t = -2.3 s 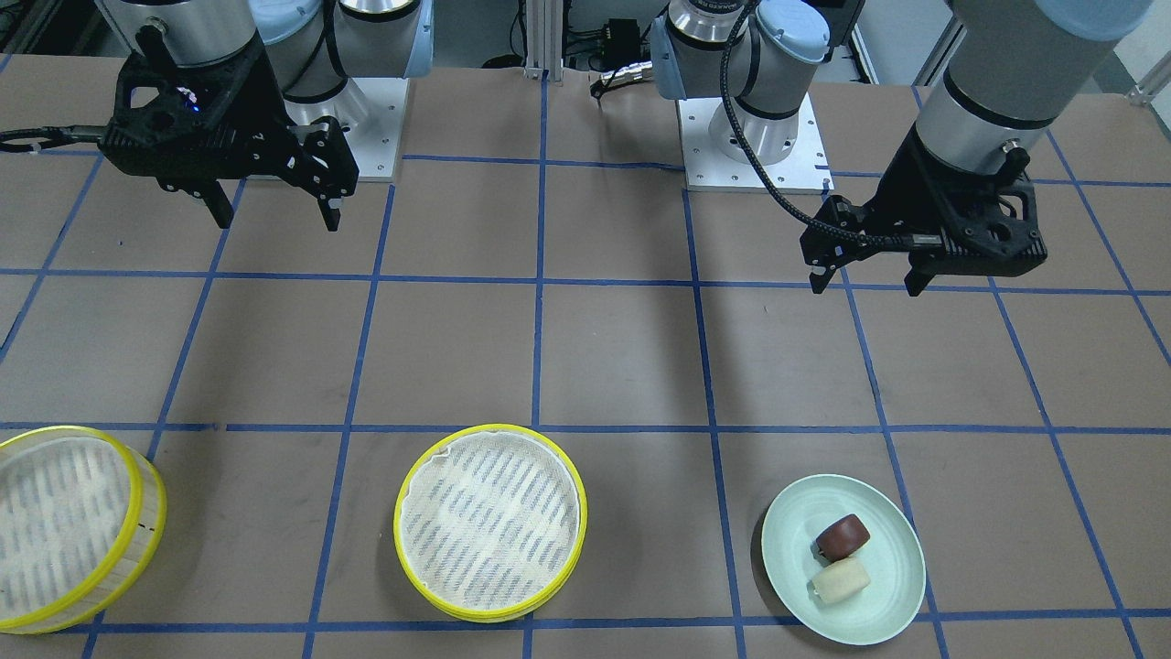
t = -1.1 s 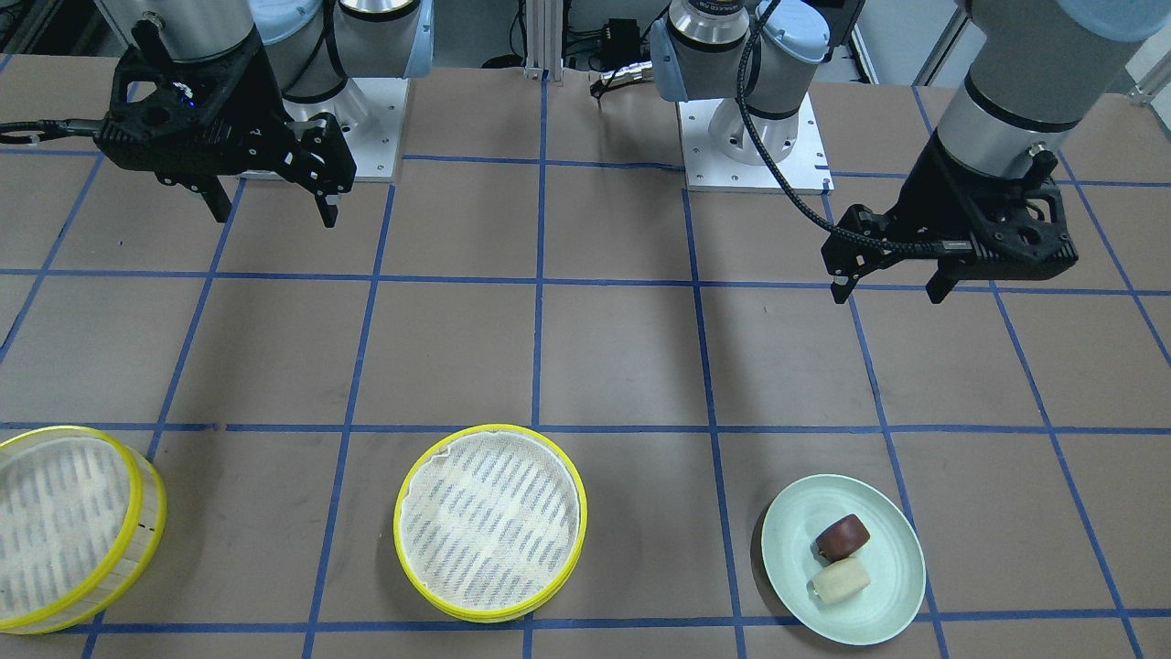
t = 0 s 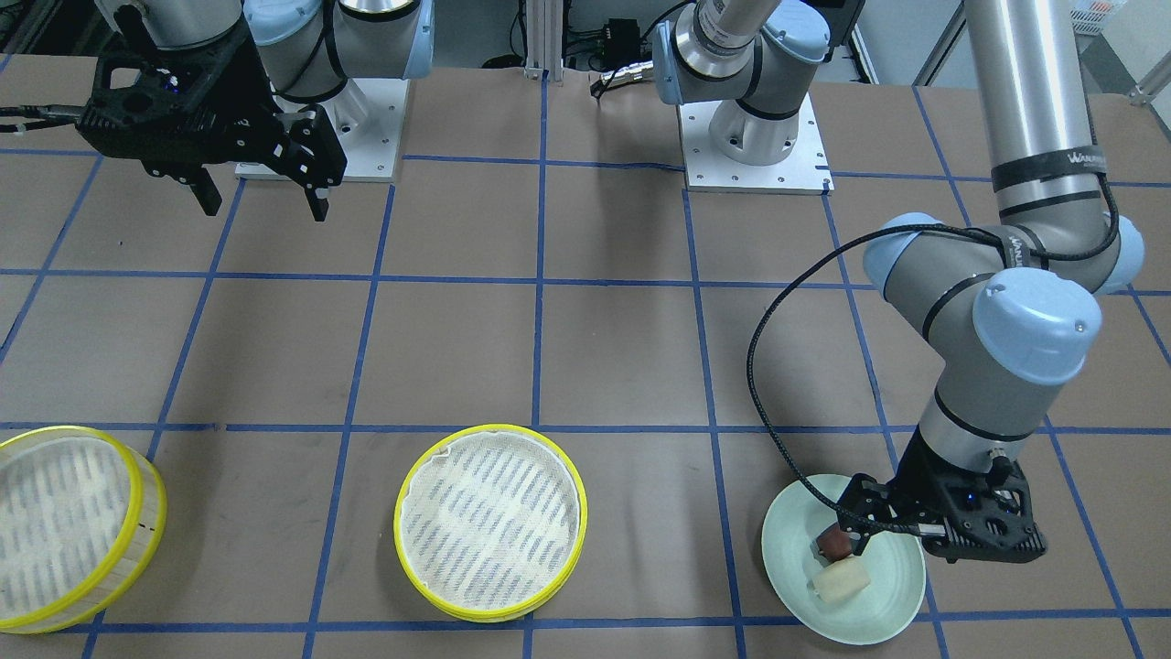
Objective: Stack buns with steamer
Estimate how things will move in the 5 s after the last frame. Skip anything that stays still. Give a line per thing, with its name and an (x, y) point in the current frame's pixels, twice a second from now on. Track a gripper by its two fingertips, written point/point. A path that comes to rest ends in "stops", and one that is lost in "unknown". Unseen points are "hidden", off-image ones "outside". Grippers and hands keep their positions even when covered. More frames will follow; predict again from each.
white bun: (840, 580) (840, 580) (843, 581) (852, 583) (857, 586) (751, 589) (645, 592) (576, 564) (534, 516) (523, 469) (520, 470)
robot's left gripper: (942, 555)/(857, 549) (915, 588)/(843, 590) (887, 589)/(824, 600) (867, 569)/(812, 583) (850, 581)/(837, 586) (795, 585)/(784, 593) (633, 585)/(628, 592) (537, 545)/(532, 554) (533, 505)/(510, 553) (617, 532)/(587, 584) (825, 564)/(774, 589)
robot's right gripper: (320, 216)/(222, 211) (318, 216)/(220, 211) (319, 218)/(221, 213) (318, 221)/(220, 216) (315, 219)/(217, 214) (316, 221)/(219, 214) (309, 222)/(212, 215) (305, 221)/(208, 214) (305, 223)/(208, 216) (261, 246)/(167, 240) (71, 342)/outside

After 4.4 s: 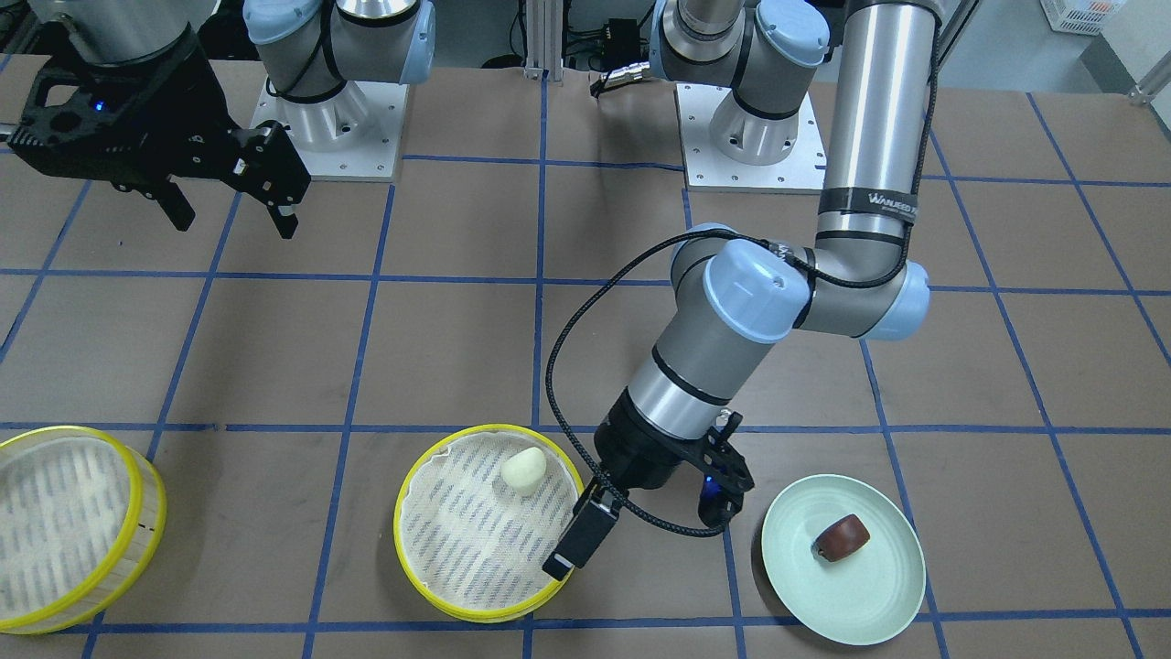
brown bun: (842, 536) (842, 538) (842, 539) (842, 540) (843, 538) (871, 532) (898, 526) (926, 520) stops
yellow-rimmed steamer tray: (60, 529) (60, 529) (60, 529) (60, 529) (60, 529) (62, 525) (63, 522) (64, 518) (53, 516) (61, 521) (150, 517)
robot's left gripper: (582, 521)/(554, 575) (782, 566)/(736, 599) (901, 548)/(835, 558) (883, 529)/(819, 537) (862, 526)/(803, 536) (849, 538)/(828, 543) (879, 536)/(865, 542) (919, 509)/(909, 514) (926, 504)/(917, 508) stops
robot's right gripper: (285, 235)/(190, 229) (123, 310)/(30, 302) outside outside outside outside outside outside outside outside (27, 514)/(19, 513)

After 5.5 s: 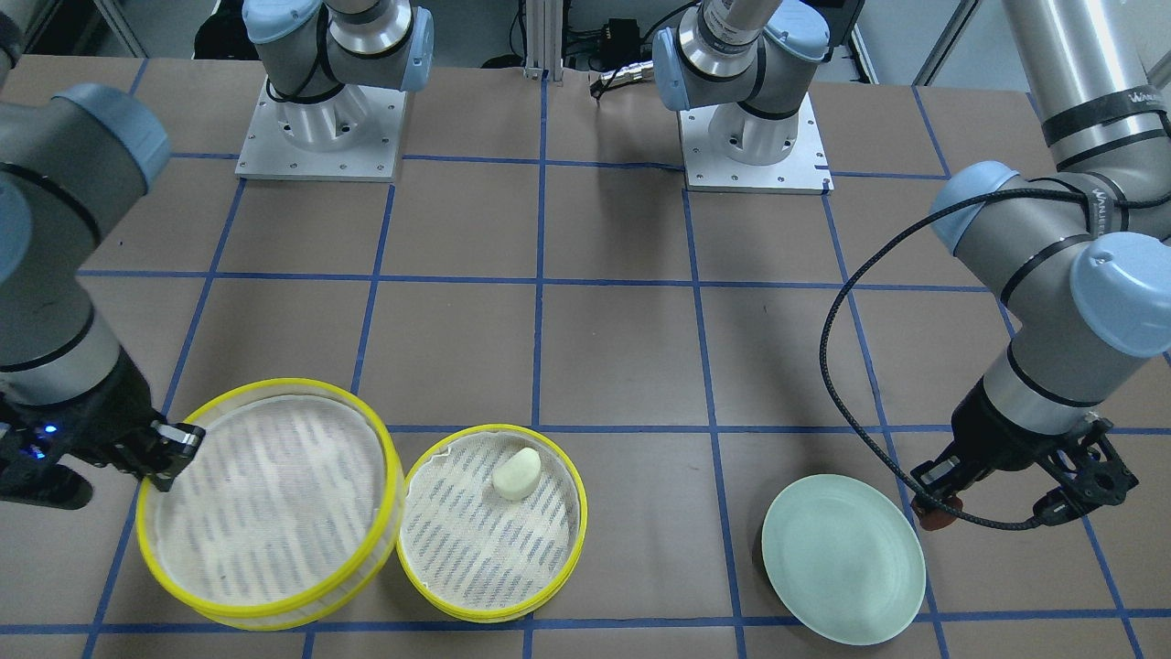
yellow-rimmed steamer tray: (271, 503) (369, 493) (467, 482) (491, 488) (490, 496) (490, 501) stops
robot's right gripper: (163, 483)/(154, 482) (320, 460)/(312, 459) (396, 457)/(389, 455) (403, 465)/(395, 463) (402, 474)/(395, 472) (402, 480)/(395, 479) stops

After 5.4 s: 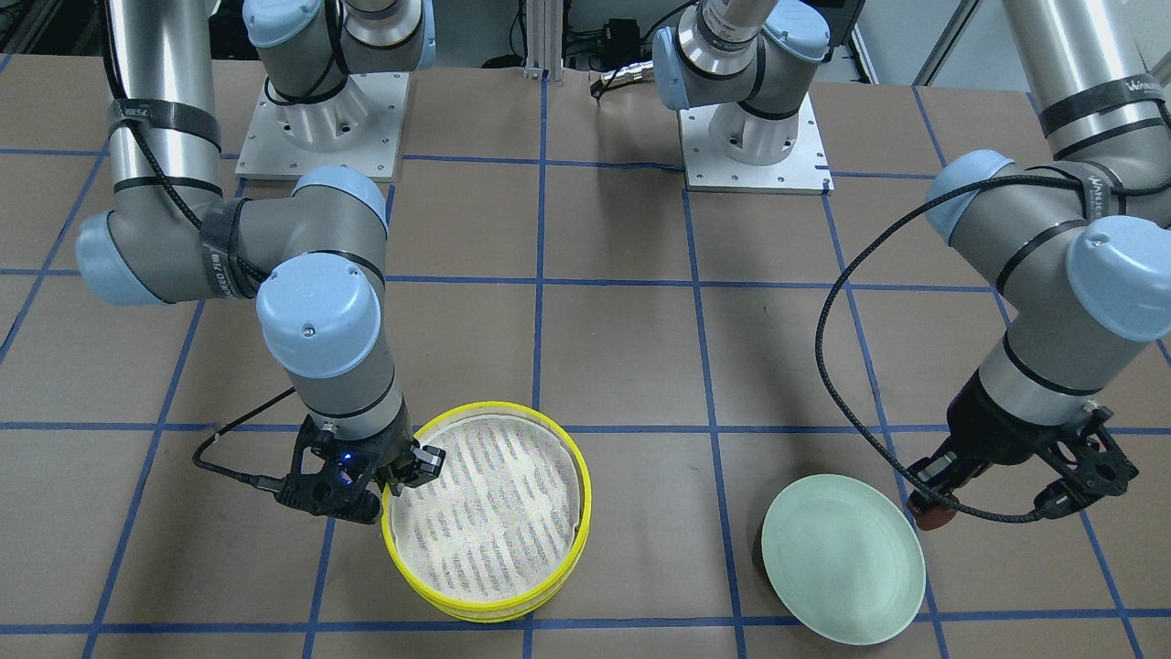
brown bun: (933, 513) (932, 513) (930, 513) (884, 516) (786, 520) (690, 514) (593, 508) (536, 493) (519, 468) (507, 450) (513, 455)
robot's left gripper: (926, 500)/(918, 505) (925, 501)/(916, 506) (926, 501)/(917, 506) (895, 503)/(887, 509) (763, 515)/(758, 522) (620, 503)/(614, 511) (547, 502)/(541, 509) (538, 486)/(519, 509) (551, 467)/(509, 516) (565, 470)/(519, 516) (720, 486)/(651, 506)
robot's right gripper: (399, 485)/(392, 484) (399, 486)/(392, 484) (404, 487)/(386, 484) (408, 474)/(353, 464) (417, 348)/(332, 338) (385, 230)/(287, 233) (361, 228)/(261, 234) stops

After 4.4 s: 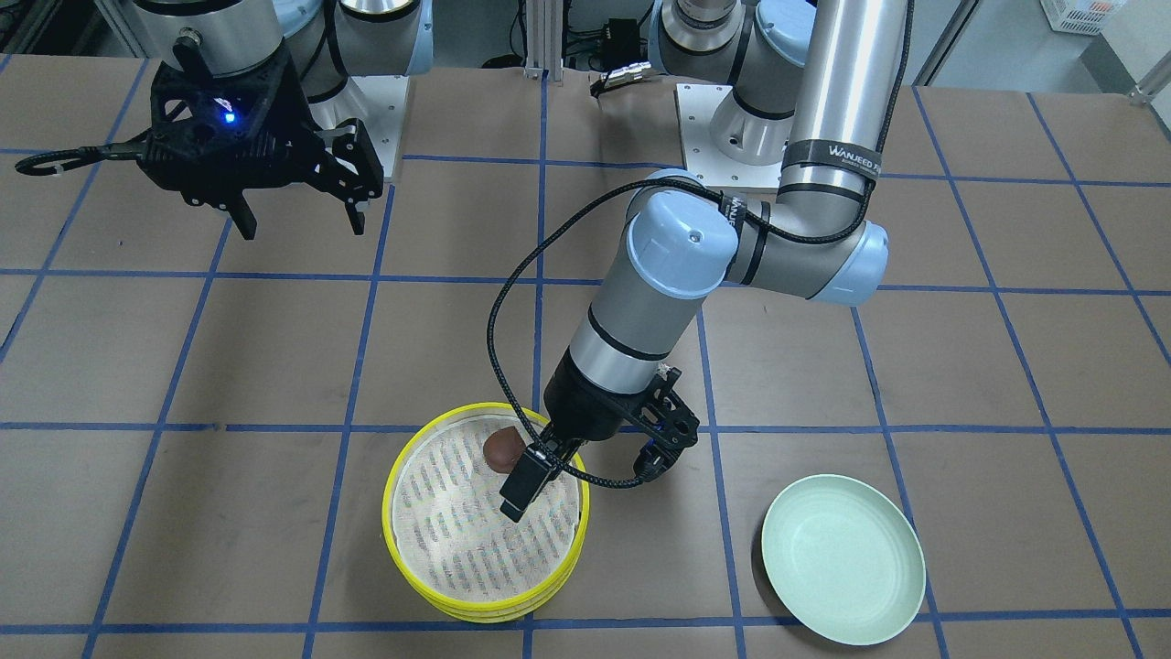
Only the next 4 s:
robot's left gripper: (555, 467)/(511, 515) (675, 489)/(612, 517) (842, 419)/(763, 430) (874, 304)/(786, 306) (843, 260)/(758, 253) stops

